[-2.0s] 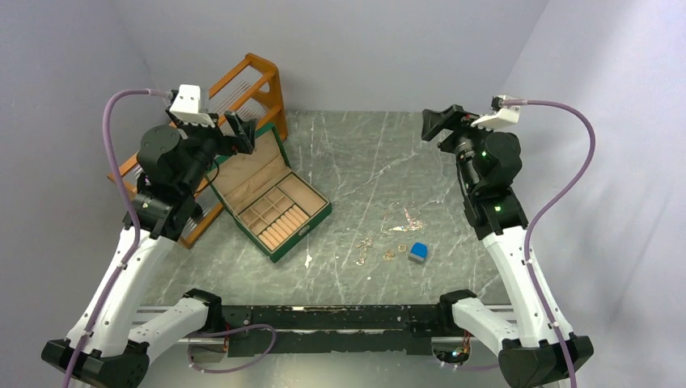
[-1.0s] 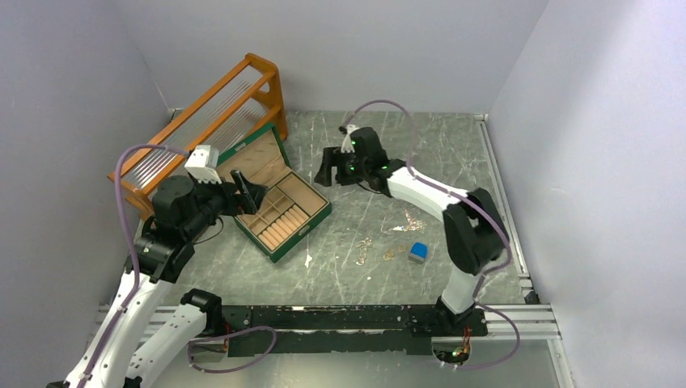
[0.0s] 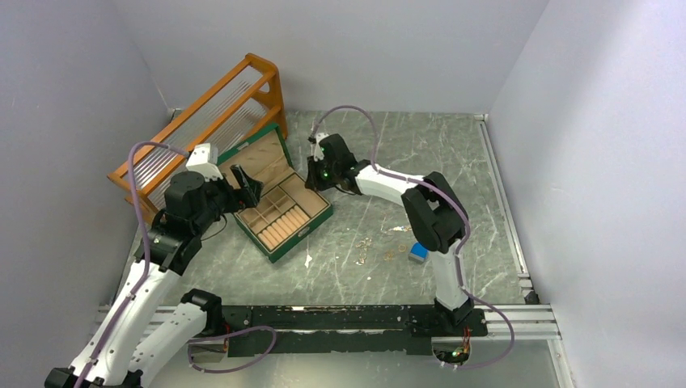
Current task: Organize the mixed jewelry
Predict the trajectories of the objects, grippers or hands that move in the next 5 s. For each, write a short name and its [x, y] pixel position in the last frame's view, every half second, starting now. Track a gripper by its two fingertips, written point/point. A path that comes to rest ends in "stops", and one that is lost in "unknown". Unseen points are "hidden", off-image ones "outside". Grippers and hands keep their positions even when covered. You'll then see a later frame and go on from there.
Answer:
green jewelry box: [271, 194] [292, 195] stops
gold ring: [402, 248] [402, 248] [402, 248] [402, 248] hidden [402, 248] [402, 248] [402, 248] hidden hidden [355, 209]
robot's left gripper: [233, 186]/[261, 183] [241, 187]/[268, 183] [242, 221]/[265, 210] [241, 211]/[264, 202] [269, 197]/[291, 198] [289, 200]/[309, 205] [292, 200]/[311, 204] [292, 200]/[311, 204] [294, 201]/[313, 205] [330, 216]/[347, 217] [348, 213]/[356, 209]
robot's right gripper: [308, 186]/[310, 185] [333, 200]/[336, 200] [334, 210]/[337, 211] [329, 198]/[347, 200] [383, 232]/[397, 235] [403, 243]/[413, 247] [407, 243]/[418, 248] [406, 246]/[410, 247] [407, 246]/[407, 246] [381, 223]/[381, 223] [359, 208]/[359, 209]

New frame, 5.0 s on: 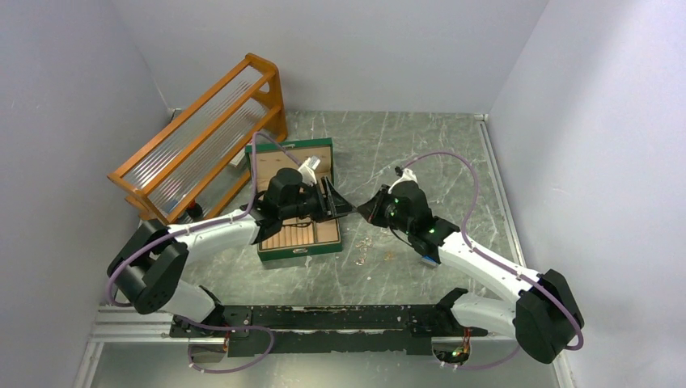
gold ring: [355, 209] [353, 209] [351, 210] [349, 206] [345, 193] stops
robot's left gripper: [347, 213]/[356, 210] [352, 212]/[353, 211] [352, 212]/[352, 212] [351, 203]/[351, 203] [342, 194]/[342, 194] [343, 195]/[343, 195] [344, 191]/[344, 191] [344, 192]/[344, 192] [343, 193]/[343, 193] [344, 194]/[344, 194] [320, 188]/[334, 193]
robot's right gripper: [359, 209]/[359, 209] [355, 208]/[355, 208] [354, 206]/[362, 208] [348, 194]/[363, 200] [349, 186]/[353, 186] [347, 187]/[348, 186] [348, 189]/[348, 188] stops

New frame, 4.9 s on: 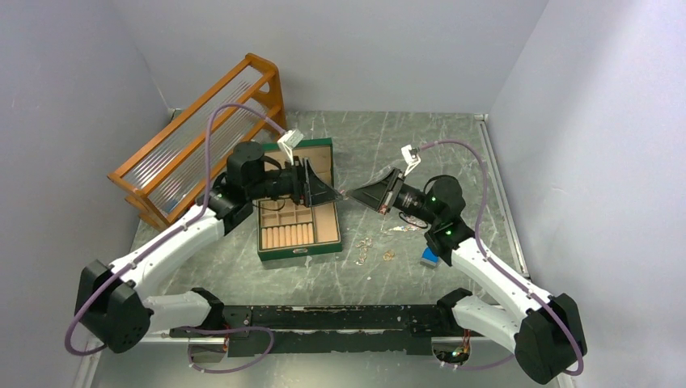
robot's left gripper: [331, 191]/[341, 195] [255, 173]/[284, 172] [235, 180]/[267, 180] [230, 183]/[262, 181] [221, 186]/[254, 182] stops
robot's right gripper: [348, 192]/[348, 192] [322, 210]/[323, 210] [313, 227]/[314, 227] [310, 231]/[311, 230] stops

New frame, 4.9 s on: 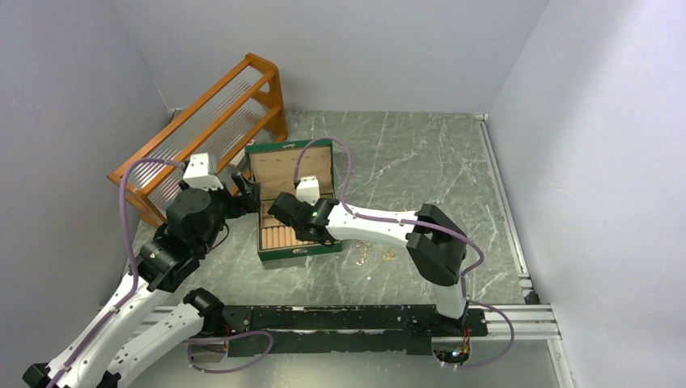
robot's left gripper: [225, 186]/[258, 183] [226, 187]/[259, 183] [228, 187]/[260, 183] [247, 188]/[277, 191] [272, 197]/[296, 202] [275, 198]/[298, 203] [276, 199]/[299, 204] [299, 213]/[320, 219] [343, 221]/[362, 222] [362, 221]/[370, 220] [367, 221]/[367, 221]
robot's right gripper: [308, 230]/[309, 230] [308, 230]/[310, 230] [300, 223]/[315, 221] [363, 217]/[375, 219] [395, 245]/[402, 248] [392, 247]/[397, 249] [394, 251]/[396, 252] [396, 249]/[396, 249] [385, 231]/[385, 231] [373, 222]/[373, 222] [370, 222]/[370, 222]

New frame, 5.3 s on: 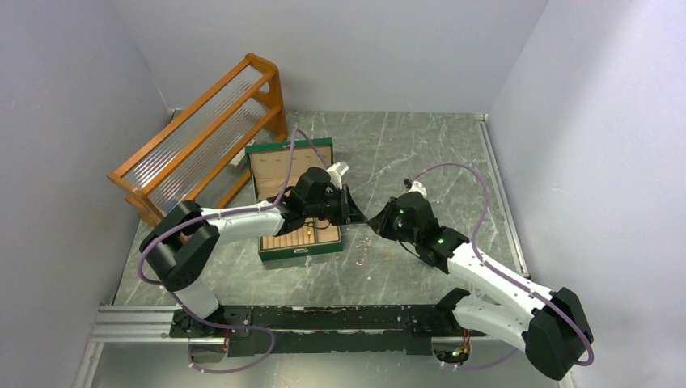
gold ring: hidden [360, 212] [349, 183] [347, 183] [345, 184] [345, 186] [347, 193] hidden hidden hidden hidden
robot's left gripper: [367, 221]/[367, 221] [361, 211]/[361, 211] [348, 178]/[348, 178] [346, 178]/[346, 178] [346, 178]/[346, 178] [344, 180]/[345, 179] [301, 184]/[319, 182] [245, 184]/[271, 183] [237, 187]/[264, 187] [233, 188]/[260, 188] [230, 189]/[257, 188]
robot's right gripper: [370, 221]/[371, 222] [363, 210]/[375, 215] [358, 177]/[368, 184] [351, 178]/[352, 179] [349, 179]/[350, 179] [349, 180]/[349, 180] [350, 194]/[350, 194] [315, 220]/[315, 220] [306, 225]/[306, 225] [305, 230]/[305, 230] [303, 231]/[303, 231]

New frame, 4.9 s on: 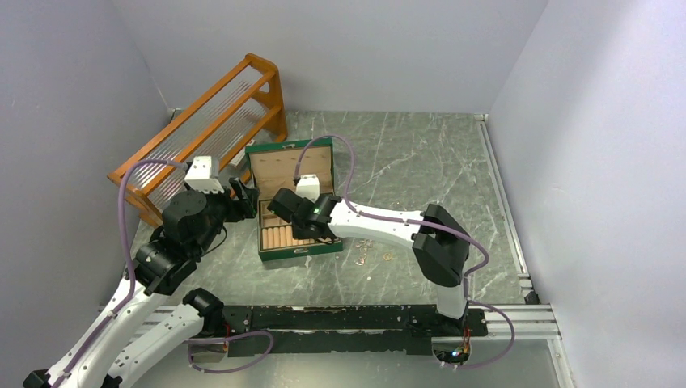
robot's left gripper: [230, 189]/[257, 188] [230, 189]/[257, 188] [231, 189]/[257, 188] [231, 190]/[257, 189] [231, 190]/[258, 189] [232, 190]/[259, 189] [251, 191]/[279, 195] [266, 192]/[291, 198] [270, 194]/[294, 200] [270, 194]/[294, 200] [285, 202]/[306, 206]
robot's right gripper: [303, 231]/[303, 231] [306, 230]/[306, 230] [305, 231]/[305, 231] [304, 232]/[304, 232] [301, 232]/[306, 232] [302, 226]/[308, 225] [354, 217]/[367, 220] [391, 253]/[401, 256] [390, 253]/[396, 254] [391, 252]/[392, 252] [390, 250]/[390, 250]

